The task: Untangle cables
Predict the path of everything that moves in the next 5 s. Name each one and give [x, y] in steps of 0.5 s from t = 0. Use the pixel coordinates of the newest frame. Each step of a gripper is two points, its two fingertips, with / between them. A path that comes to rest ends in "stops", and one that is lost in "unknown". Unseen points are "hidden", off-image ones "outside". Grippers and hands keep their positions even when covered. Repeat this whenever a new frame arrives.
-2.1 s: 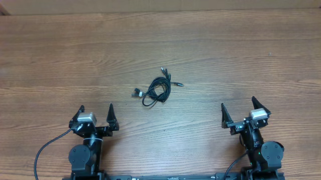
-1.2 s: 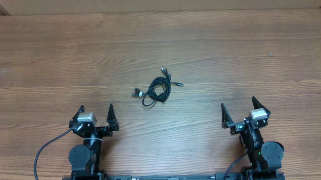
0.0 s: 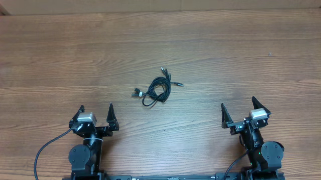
robot's left gripper: [85, 106]/[111, 105] [85, 106]/[111, 105] [86, 108]/[112, 107] [84, 104]/[111, 102] [86, 84]/[113, 82] [98, 91]/[123, 89] [118, 77]/[140, 78] [152, 79]/[172, 85] [160, 88]/[176, 94] [165, 86]/[177, 90] [170, 90]/[174, 91]
robot's right gripper: [224, 104]/[251, 98] [224, 104]/[251, 98] [221, 106]/[247, 100] [223, 108]/[249, 103] [224, 101]/[249, 100] [224, 96]/[249, 97] [224, 96]/[250, 96] [224, 95]/[249, 96] [222, 96]/[247, 98] [222, 97]/[246, 98] [219, 98]/[242, 98]

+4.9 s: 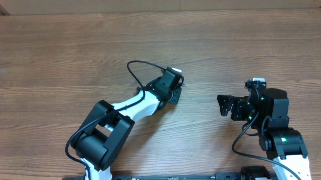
black cable bundle: [161, 89] [167, 85] [170, 74] [172, 76] [177, 81] [192, 89] [192, 90] stops
robot's left gripper: [168, 89]/[176, 92] [177, 86]/[177, 86] [179, 73]/[179, 73] [176, 75]/[176, 75] [182, 81]/[182, 81] [195, 89]/[195, 89] [196, 89]/[196, 89] [198, 91]/[198, 91] stops
robot's right gripper: [219, 97]/[243, 98] [218, 98]/[241, 98] [209, 98]/[229, 95] [200, 97]/[213, 88] [197, 95]/[205, 91] [198, 94]/[203, 92] [200, 93]/[202, 92] [201, 90]/[203, 90] [202, 87]/[203, 87] [202, 89]/[203, 89] [203, 91]/[203, 91]

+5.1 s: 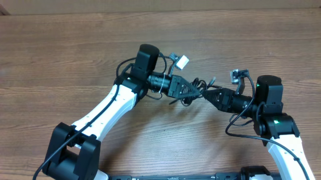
black cable bundle: [194, 92] [186, 97] [188, 91] [191, 87] [194, 87] [195, 88] [197, 88] [198, 87] [197, 88] [189, 93] [182, 95]
robot's left gripper: [198, 93]/[198, 93] [189, 99]/[190, 99] [192, 90]/[192, 90] [196, 87]/[196, 87] [199, 87]/[199, 87] [200, 88]/[200, 88] [202, 87]/[202, 87] [202, 87]/[202, 87] [203, 86]/[203, 86] [192, 92]/[192, 92] [185, 91]/[185, 91]
robot's right gripper: [204, 94]/[204, 94] [223, 94]/[223, 94] [207, 99]/[210, 100] [205, 91]/[208, 92] [205, 91]/[207, 92] [203, 91]/[205, 92] [204, 89]/[205, 89] [203, 84]/[205, 85] [204, 84]/[204, 84] [224, 94]/[224, 94] [212, 96]/[220, 100]

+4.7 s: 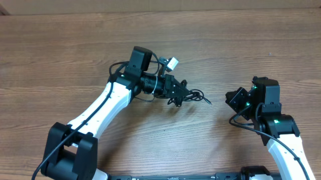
black cable bundle: [184, 95] [181, 94] [181, 98] [183, 94] [186, 90] [190, 87] [192, 88] [193, 87] [187, 93] [178, 94] [178, 87]
robot's left gripper: [187, 92]/[187, 92] [185, 91]/[185, 91] [186, 90]/[186, 90] [189, 89]/[189, 89] [189, 90]/[189, 90] [191, 86]/[191, 86] [194, 89]/[194, 89] [199, 88]/[199, 88] [194, 90]/[194, 90] [176, 97]/[176, 97] [184, 76]/[184, 76]
robot's right gripper: [228, 95]/[228, 95] [207, 98]/[214, 100] [202, 100]/[210, 100] [201, 99]/[210, 98] [198, 93]/[202, 96] [199, 94]/[202, 98] [201, 91]/[204, 94] [202, 92]/[202, 93] [209, 101]/[209, 101] [226, 98]/[227, 99] [201, 99]/[206, 103]

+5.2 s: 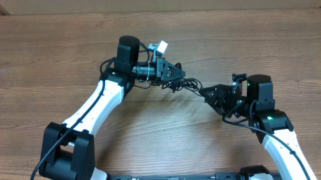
black cable bundle: [180, 82] [184, 87] [189, 84] [194, 81] [194, 83] [191, 91] [184, 96] [183, 95] [184, 93] [187, 87] [191, 91]
robot's left gripper: [185, 75]/[185, 75] [187, 74]/[187, 74] [200, 72]/[200, 71] [200, 73]/[200, 73] [198, 77]/[198, 77] [188, 84]/[188, 84] [183, 91]/[183, 91] [184, 86]/[184, 86] [186, 79]/[186, 79] [190, 75]/[190, 75] [196, 81]/[196, 81]
robot's right gripper: [200, 91]/[205, 97] [201, 90]/[203, 99] [203, 87]/[205, 96] [207, 87]/[207, 88] [211, 96]/[211, 96] [236, 100]/[240, 104] [223, 96]/[232, 102] [204, 98]/[212, 107] [202, 96]/[206, 107] [205, 94]/[207, 101] [204, 97]/[205, 100]

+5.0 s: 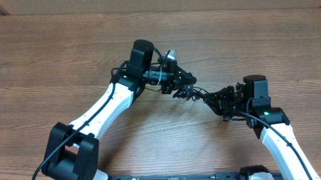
black cable bundle: [191, 91] [191, 91] [183, 89] [182, 83] [170, 97] [164, 105] [164, 105] [166, 104] [173, 96] [178, 87] [177, 80]
robot's left gripper: [196, 81]/[196, 81] [192, 79]/[192, 79] [178, 76]/[178, 76] [179, 71]/[179, 71] [175, 87]/[175, 87] [143, 92]/[159, 93] [138, 94]/[156, 96] [154, 103]/[154, 103] [163, 82]/[163, 82] [167, 72]/[167, 72] [174, 61]/[174, 61]
robot's right gripper: [204, 97]/[205, 100] [206, 99]/[206, 99] [231, 107]/[231, 107] [201, 96]/[206, 99] [197, 105]/[209, 106] [204, 104]/[219, 106] [204, 104]/[219, 106] [203, 104]/[218, 106] [192, 101]/[206, 102] [192, 94]/[204, 97] [189, 91]/[195, 102]

